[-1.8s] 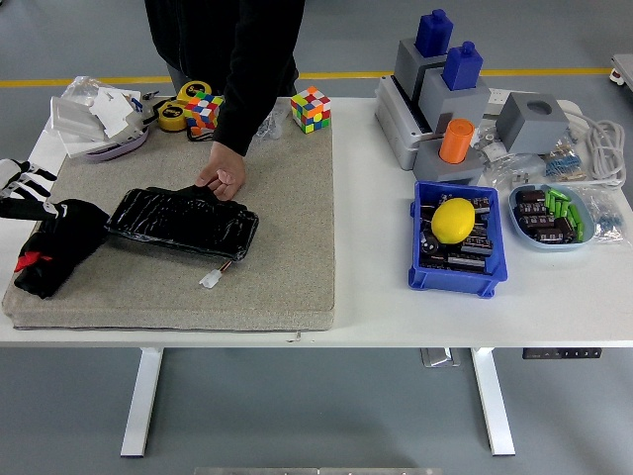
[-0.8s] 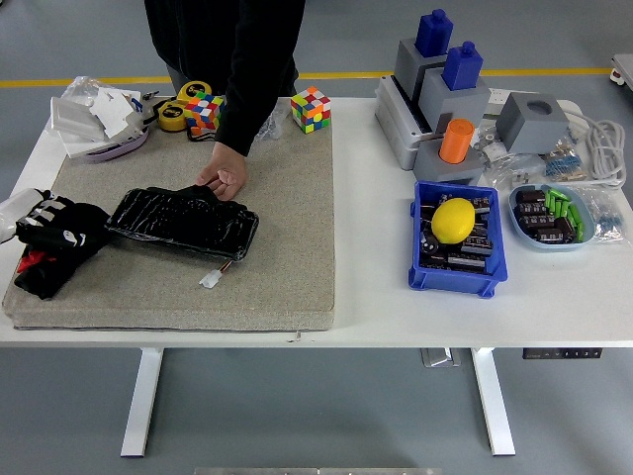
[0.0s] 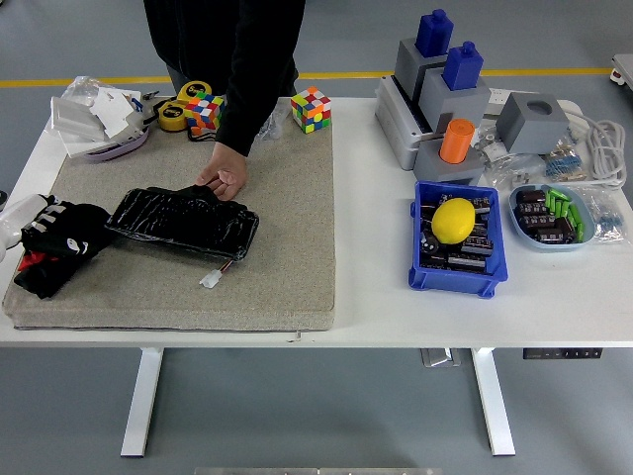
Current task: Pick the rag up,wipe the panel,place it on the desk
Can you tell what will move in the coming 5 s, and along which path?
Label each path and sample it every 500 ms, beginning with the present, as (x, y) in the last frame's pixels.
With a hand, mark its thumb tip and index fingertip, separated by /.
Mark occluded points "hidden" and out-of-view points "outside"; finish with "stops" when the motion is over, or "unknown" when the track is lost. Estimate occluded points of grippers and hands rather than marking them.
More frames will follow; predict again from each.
black rag with red tag: (60, 248) (63, 253) (65, 256) (60, 253) (51, 237) (47, 219) (60, 208) (79, 209) (97, 205) (120, 204) (147, 210)
five-fingered robot hand: (92, 249)/(79, 215) (88, 251)/(81, 215) (82, 252)/(78, 216) (75, 247)/(71, 213) (66, 231)/(60, 197) (61, 213)/(54, 179) (73, 202)/(66, 168) (91, 203)/(85, 169) (108, 199)/(103, 165) (131, 199)/(127, 164) (160, 205)/(157, 170)

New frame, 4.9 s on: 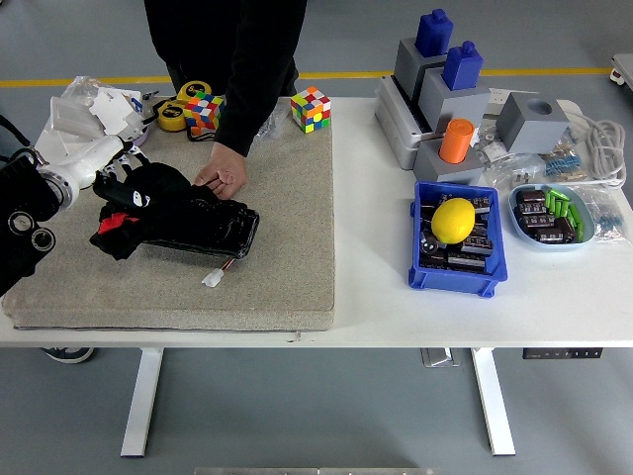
black rag with red tag: (141, 209) (168, 213) (205, 221) (220, 225) (211, 223) (191, 218) (167, 217) (154, 216) (130, 213) (110, 208) (114, 209)
five-fingered robot hand: (154, 204)/(151, 169) (183, 209)/(182, 173) (220, 218)/(222, 181) (234, 222)/(237, 185) (225, 220)/(227, 184) (203, 214)/(203, 179) (179, 213)/(178, 177) (164, 212)/(162, 176) (141, 207)/(137, 172) (122, 202)/(117, 168) (128, 205)/(124, 170)

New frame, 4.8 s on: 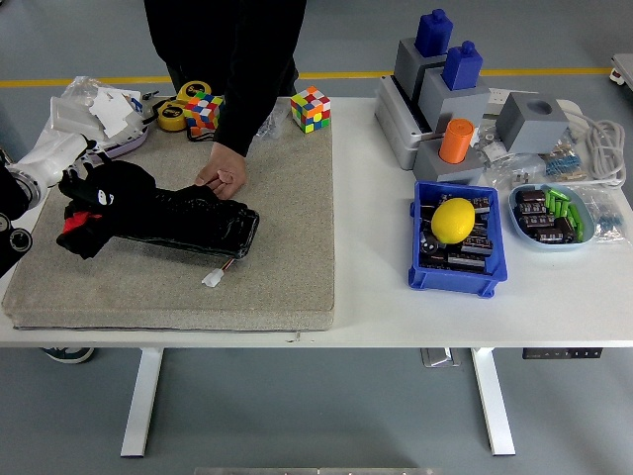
black rag with red tag: (107, 207) (125, 213) (151, 217) (187, 224) (218, 226) (232, 225) (215, 224) (198, 221) (177, 219) (152, 213) (130, 210)
five-fingered robot hand: (119, 202)/(114, 167) (142, 209)/(139, 173) (171, 215)/(170, 179) (207, 223)/(209, 186) (236, 226)/(241, 189) (248, 226)/(254, 188) (228, 222)/(231, 185) (210, 218)/(210, 182) (190, 215)/(188, 179) (167, 207)/(164, 172) (144, 205)/(140, 169)

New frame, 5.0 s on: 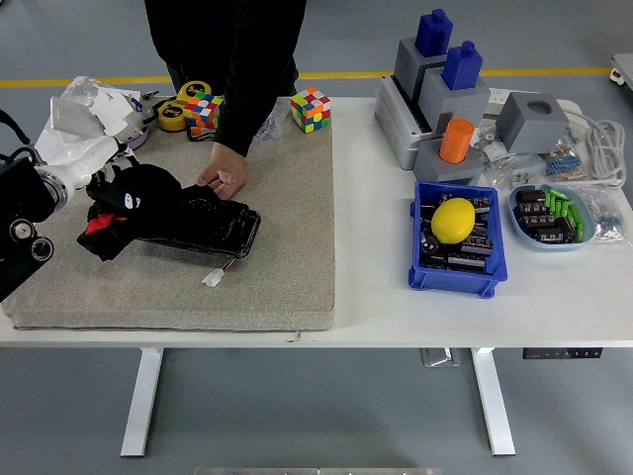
black rag with red tag: (130, 210) (105, 202) (124, 205) (152, 210) (186, 222) (210, 231) (213, 231) (200, 226) (185, 224) (159, 218) (127, 214)
five-fingered robot hand: (144, 205)/(140, 169) (119, 195)/(113, 161) (139, 201)/(135, 166) (169, 206)/(166, 171) (204, 221)/(204, 185) (230, 232)/(232, 195) (231, 231)/(233, 193) (215, 224)/(214, 188) (197, 221)/(194, 185) (172, 215)/(168, 179) (140, 210)/(135, 175)

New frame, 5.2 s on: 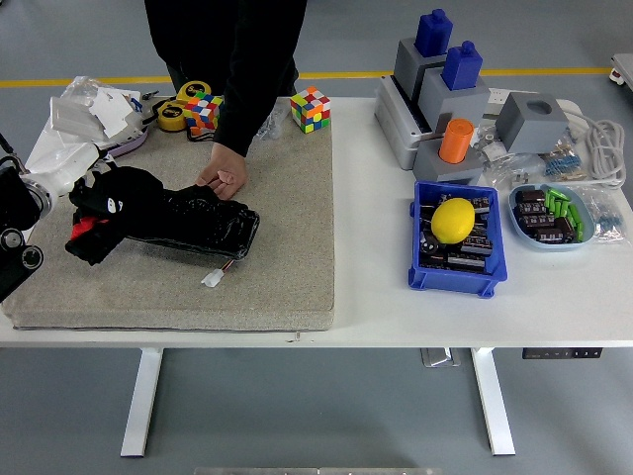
black rag with red tag: (115, 213) (84, 214) (41, 217) (38, 230) (43, 236) (49, 244) (53, 249) stops
five-fingered robot hand: (128, 209)/(122, 174) (97, 210)/(89, 175) (54, 212)/(46, 179) (52, 223)/(42, 191) (57, 230)/(47, 197) (62, 238)/(52, 205) (67, 241)/(55, 211) (71, 231)/(53, 205) (62, 192)/(40, 174) (46, 122)/(26, 123) (9, 85)/(23, 118)

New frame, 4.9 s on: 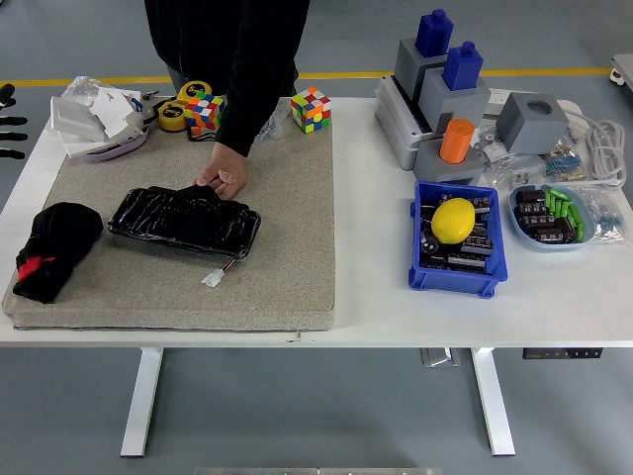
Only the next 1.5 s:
five-fingered robot hand: (12, 87)/(27, 121) (0, 79)/(10, 108) (0, 79)/(8, 108) (0, 84)/(10, 114)

